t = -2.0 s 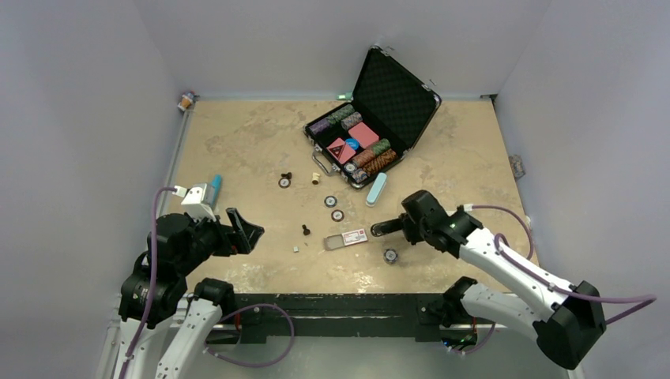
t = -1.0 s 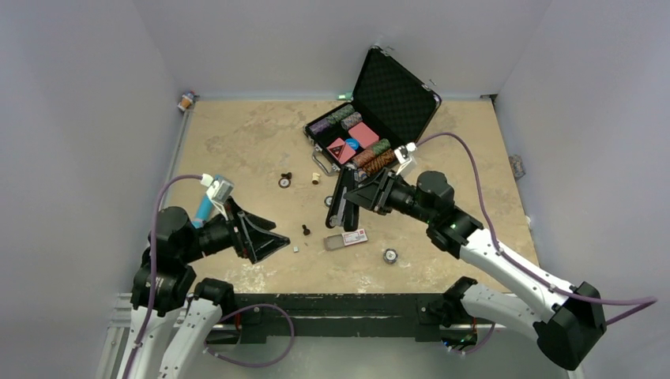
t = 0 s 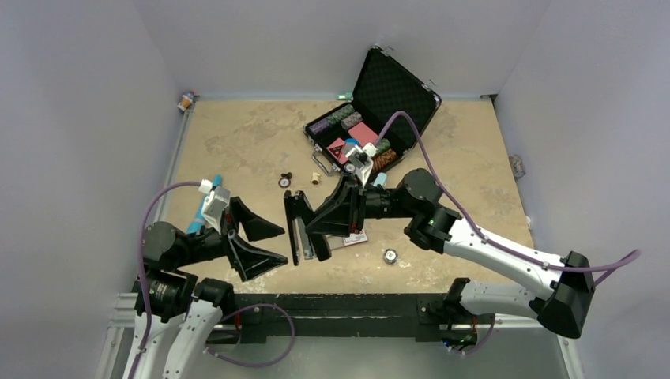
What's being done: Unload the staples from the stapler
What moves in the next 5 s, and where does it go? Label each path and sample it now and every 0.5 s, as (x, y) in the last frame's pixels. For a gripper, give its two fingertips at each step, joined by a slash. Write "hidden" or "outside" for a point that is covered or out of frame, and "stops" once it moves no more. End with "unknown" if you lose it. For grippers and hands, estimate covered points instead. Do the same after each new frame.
black stapler: (304, 227) (288, 227) (279, 230) (277, 231) (272, 223) (266, 212) (273, 211) stops
robot's left gripper: (284, 230)/(287, 256) (285, 229)/(285, 256) (285, 236)/(285, 256) (285, 243)/(285, 254) (283, 244)/(286, 251) (266, 227)/(275, 229) stops
robot's right gripper: (306, 227)/(305, 223) (287, 228)/(286, 223) (278, 230)/(277, 226) (275, 231)/(275, 226) (286, 221)/(294, 209) (314, 236)/(324, 232) (297, 251)/(297, 251) (273, 248)/(273, 248) (265, 247)/(265, 247) (267, 245)/(267, 245) (276, 238)/(276, 238)

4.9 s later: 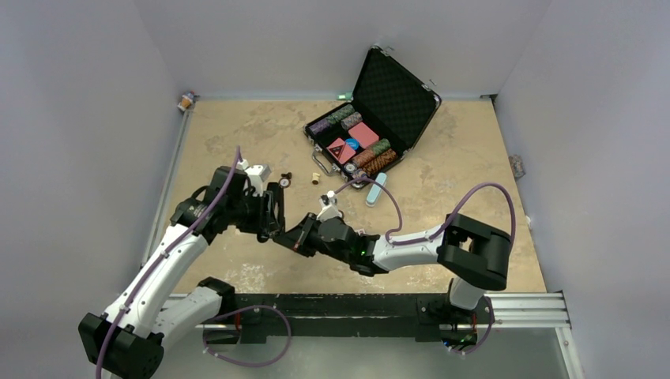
black stapler: (272, 211) (275, 211) (278, 215) (277, 214) (278, 213) (278, 207) (282, 200) (283, 205) (282, 226) stops
robot's left gripper: (267, 226)/(278, 227) (269, 225)/(280, 226) (271, 227)/(281, 229) (270, 227)/(281, 229) (270, 227)/(281, 229) (272, 220)/(282, 222) (269, 220)/(280, 222) (274, 230)/(284, 232) (274, 233)/(284, 235) stops
robot's right gripper: (276, 239)/(276, 239) (282, 229)/(282, 229) (290, 224)/(290, 224) (286, 227)/(286, 227) (265, 253)/(265, 253) (279, 235)/(279, 235) (302, 211)/(302, 211) (317, 135)/(317, 135) (322, 142)/(322, 142) (315, 168)/(333, 170) (311, 192)/(323, 186)

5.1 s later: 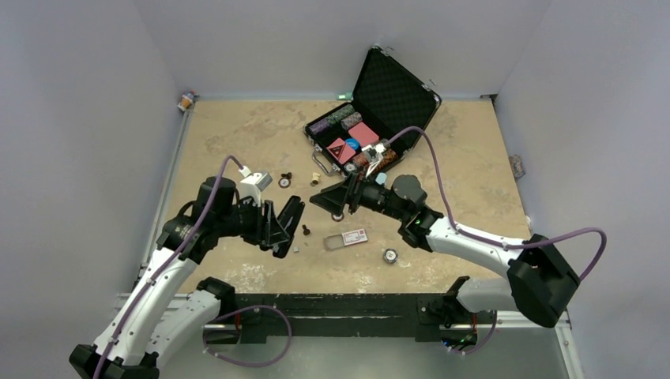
black stapler: (287, 226) (294, 227) (303, 220) (305, 217) (308, 216) (323, 210) (352, 206) (378, 201) (399, 196) stops
robot's left gripper: (279, 233)/(288, 236) (289, 237)/(296, 240) (300, 227)/(303, 229) (301, 228)/(302, 231) (295, 227)/(304, 231) (280, 232)/(296, 237) (251, 237)/(277, 239) (240, 231)/(269, 232) stops
robot's right gripper: (310, 198)/(321, 191) (301, 215)/(307, 204) (298, 222)/(301, 210) (296, 220)/(296, 217) (303, 218)/(303, 215) (315, 211)/(318, 210) (349, 202)/(353, 203) (380, 195)/(386, 197) (399, 194)/(405, 197) (393, 187)/(410, 194) (390, 178)/(417, 189)

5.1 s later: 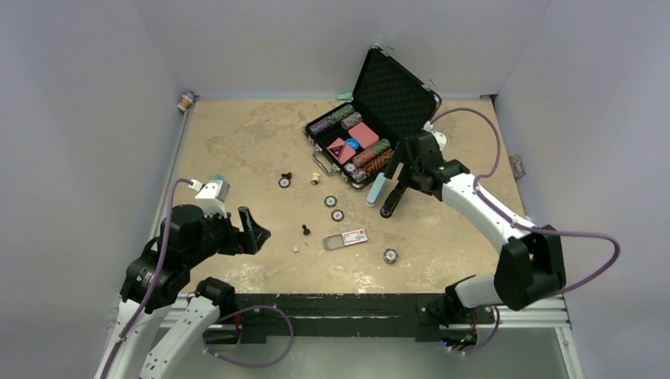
robot's left gripper: (240, 230)/(269, 232) (242, 229)/(270, 231) (248, 229)/(276, 231) (274, 215)/(293, 212) (297, 197)/(307, 193) (301, 177)/(306, 175) (304, 178)/(309, 176) (313, 185)/(316, 184) (305, 205)/(317, 206) (312, 193)/(324, 192) (315, 186)/(324, 185)
robot's right gripper: (389, 174)/(416, 184) (347, 187)/(374, 188) (330, 215)/(354, 214) (332, 273)/(351, 268) (344, 268)/(361, 270) (356, 267)/(372, 269) (356, 267)/(372, 269) (356, 267)/(372, 269) (352, 268)/(369, 271) (351, 267)/(367, 270) (356, 265)/(370, 269)

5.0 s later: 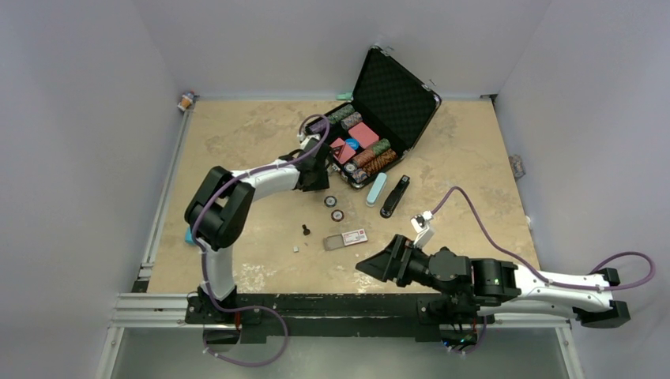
robot's left gripper: (315, 186)/(324, 185) (318, 183)/(324, 182) (320, 184)/(323, 184) (322, 189)/(325, 188) (296, 206)/(299, 206) (281, 240)/(283, 241) (279, 235)/(281, 236) stops
robot's right gripper: (356, 265)/(370, 269) (355, 266)/(370, 269) (353, 268)/(368, 270) (348, 271)/(363, 273) (341, 272)/(357, 274) (353, 268)/(371, 271) (377, 229)/(400, 234) (422, 205)/(443, 213) (422, 200)/(448, 207) (436, 189)/(463, 199) (405, 176)/(440, 183)

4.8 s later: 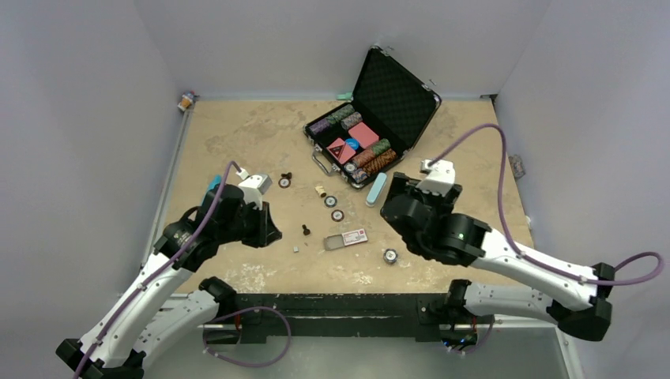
robot's left gripper: (277, 233)/(280, 234) (280, 233)/(283, 234) (311, 237)/(314, 237) (333, 241)/(336, 241) (337, 238)/(339, 239) (336, 238)/(339, 238) (336, 237)/(341, 238) (334, 233)/(347, 235) (297, 221)/(313, 226) (227, 223)/(252, 229) (218, 224)/(244, 229)
robot's right gripper: (399, 182)/(436, 189) (429, 164)/(464, 173) (431, 169)/(465, 176) (424, 173)/(456, 177) (404, 180)/(434, 180) (404, 180)/(434, 180) (404, 180)/(434, 179) (404, 179)/(434, 179) (399, 180)/(430, 179) (382, 188)/(411, 184) (339, 205)/(366, 203)

